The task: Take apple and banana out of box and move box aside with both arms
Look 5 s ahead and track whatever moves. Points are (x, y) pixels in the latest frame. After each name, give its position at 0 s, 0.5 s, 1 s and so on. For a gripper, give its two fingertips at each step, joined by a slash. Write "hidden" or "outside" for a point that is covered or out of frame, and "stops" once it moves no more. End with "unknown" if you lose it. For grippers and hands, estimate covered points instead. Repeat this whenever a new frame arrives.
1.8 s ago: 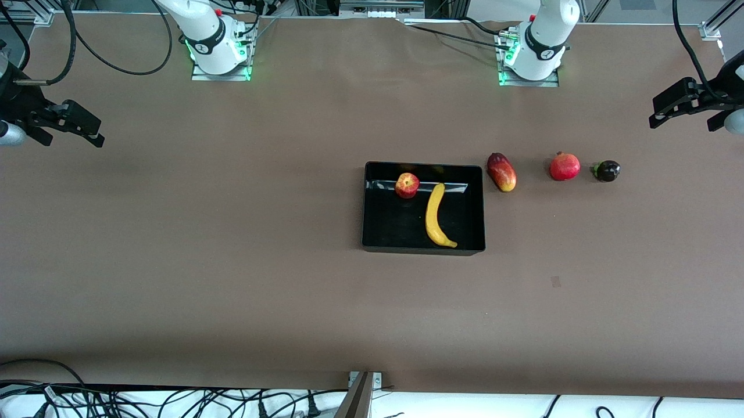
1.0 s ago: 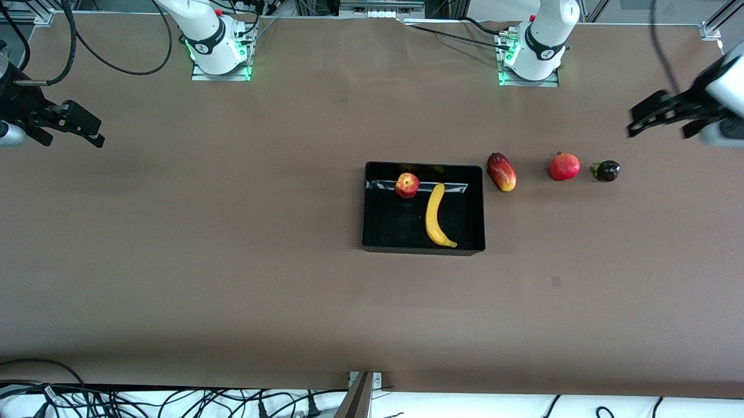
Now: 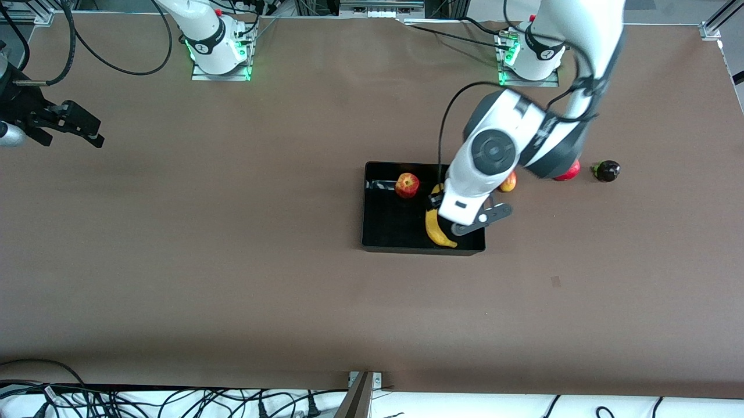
red-yellow apple: (407, 186) (407, 186) (407, 186) hidden hidden hidden hidden (478, 194) hidden hidden hidden
robot's left gripper: (435, 205)/(467, 192) (408, 211)/(437, 198) (390, 204)/(417, 190) (389, 193)/(415, 180) (390, 192)/(416, 179) (392, 192)/(414, 180) (416, 196)/(441, 182) (511, 222)/(542, 214) (557, 262)/(586, 260) (578, 272)/(609, 273) (576, 272)/(606, 273)

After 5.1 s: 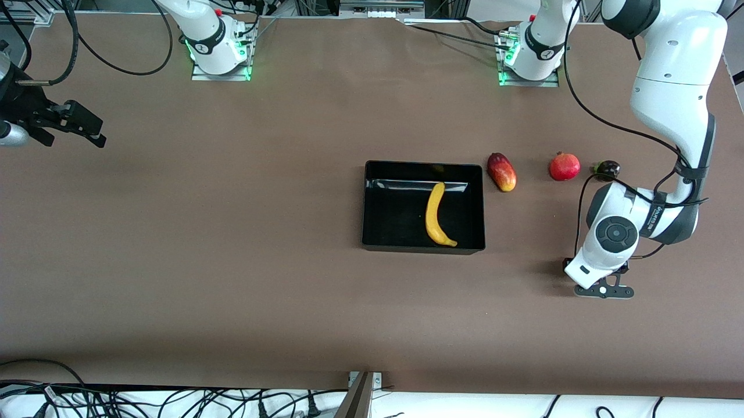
yellow banana: (437, 216) (437, 216) (437, 216) (437, 216) (437, 216) (437, 216) (437, 216) (437, 216) (434, 209) (453, 199) (490, 189)
robot's left gripper: (576, 272)/(606, 272) (572, 271)/(606, 271) (568, 270)/(603, 269) (510, 253)/(544, 244) (445, 234)/(476, 224) (424, 221)/(453, 210) (418, 219)/(445, 207) (417, 221)/(444, 210) (423, 220)/(436, 214) (429, 212)/(440, 207) (462, 200)/(475, 196)

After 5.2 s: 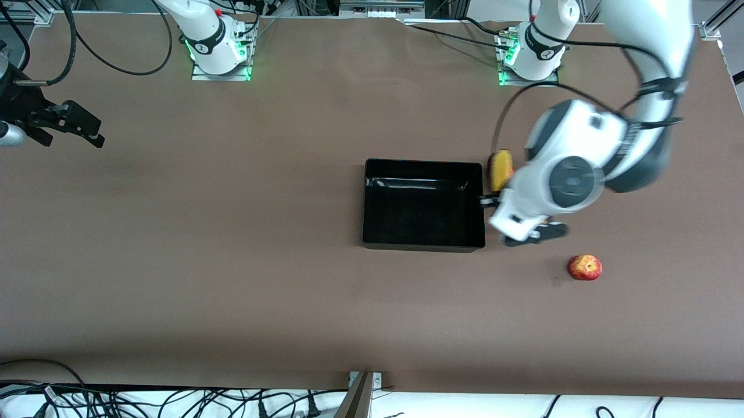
yellow banana: (505, 185) (566, 219) (627, 254) (638, 271) (640, 275) stops
robot's left gripper: (497, 200)/(511, 197) (608, 222)/(623, 223) (628, 255)/(641, 259) (620, 270)/(633, 273) (625, 273)/(638, 276) (628, 272)/(650, 278) (649, 236)/(690, 246) (658, 173)/(707, 180) (632, 140)/(683, 147) (637, 124)/(689, 131) (631, 124)/(683, 131)
robot's right gripper: (52, 142)/(100, 144) (52, 142)/(99, 144) (52, 142)/(99, 144) (52, 142)/(100, 144) (54, 147)/(101, 149) (59, 150)/(105, 152) (115, 146)/(161, 141) (218, 173)/(256, 165) (300, 189)/(335, 183) (346, 208)/(377, 199) (354, 210)/(376, 204)

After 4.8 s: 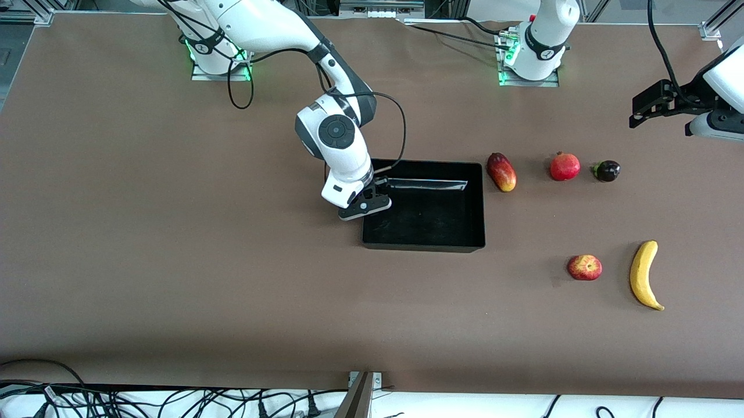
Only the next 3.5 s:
black rectangular box: (424, 206) (421, 206) (357, 210) (266, 220) (218, 221) (213, 214) stops
robot's right gripper: (353, 208)/(381, 201) (361, 210)/(365, 208) (312, 219)/(314, 218) (195, 236)/(197, 236) (144, 229)/(146, 229) (156, 226)/(157, 225) (149, 225)/(162, 224) (118, 221)/(151, 218)

